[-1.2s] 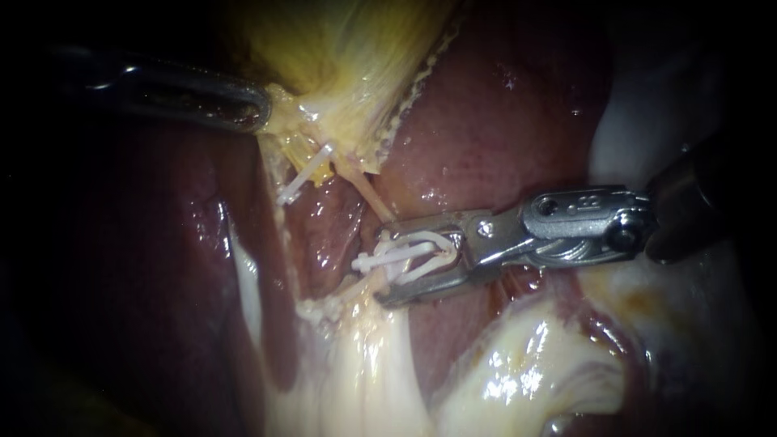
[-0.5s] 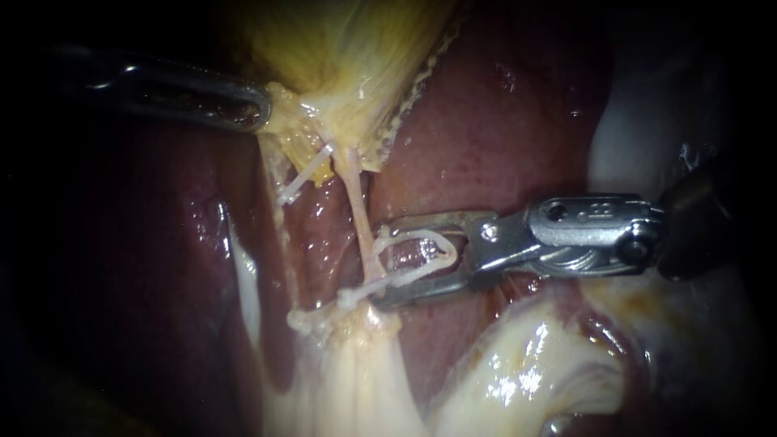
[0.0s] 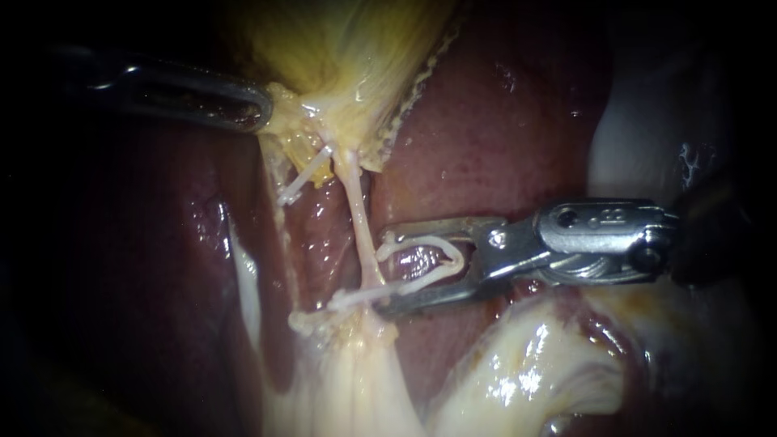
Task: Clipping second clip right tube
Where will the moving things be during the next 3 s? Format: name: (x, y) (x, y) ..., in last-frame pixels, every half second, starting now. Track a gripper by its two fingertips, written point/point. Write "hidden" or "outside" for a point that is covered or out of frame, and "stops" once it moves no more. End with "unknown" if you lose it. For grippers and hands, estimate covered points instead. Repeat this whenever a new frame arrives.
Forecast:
white surgical clip: (409, 267) (402, 265) (394, 263) (385, 265) (370, 284) (370, 284) (358, 288)
right gripper: (381, 237)/(378, 310) (373, 238)/(368, 304) (364, 239)/(358, 299) (352, 245)/(346, 300) (329, 271)/(325, 328) (327, 270)/(325, 324) (313, 282)/(310, 319)

